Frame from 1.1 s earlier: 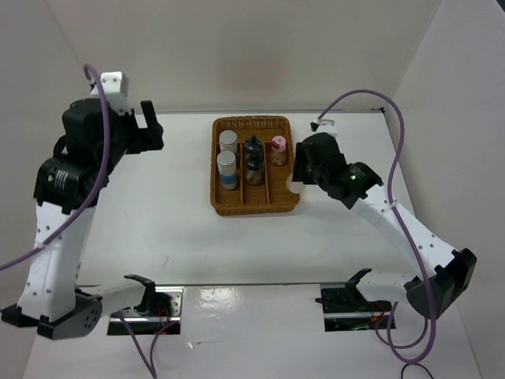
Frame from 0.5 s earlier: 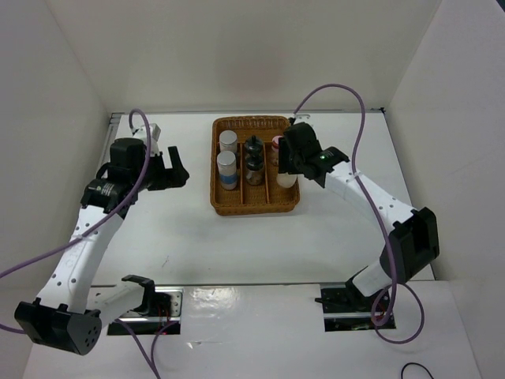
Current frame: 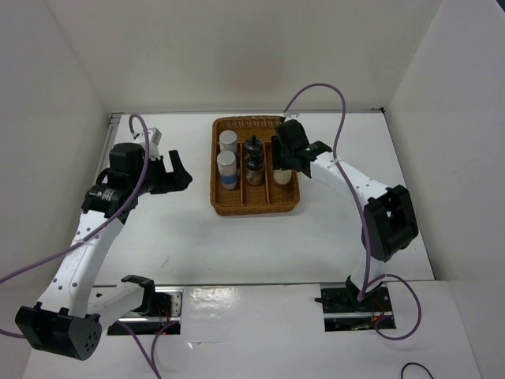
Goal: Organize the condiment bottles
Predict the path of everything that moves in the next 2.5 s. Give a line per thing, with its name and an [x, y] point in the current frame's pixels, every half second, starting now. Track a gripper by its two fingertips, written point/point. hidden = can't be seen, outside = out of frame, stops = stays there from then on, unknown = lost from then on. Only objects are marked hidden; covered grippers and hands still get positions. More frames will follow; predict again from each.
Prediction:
robot's left gripper: [165, 180]/[191, 177] [167, 180]/[192, 177] [168, 180]/[193, 177] [174, 200]/[198, 196] [177, 203]/[200, 199] [174, 200]/[198, 196]
robot's right gripper: [277, 163]/[291, 162] [273, 164]/[288, 162] [269, 161]/[293, 157] [275, 141]/[303, 142] [291, 160]/[319, 163] [300, 158]/[328, 163]

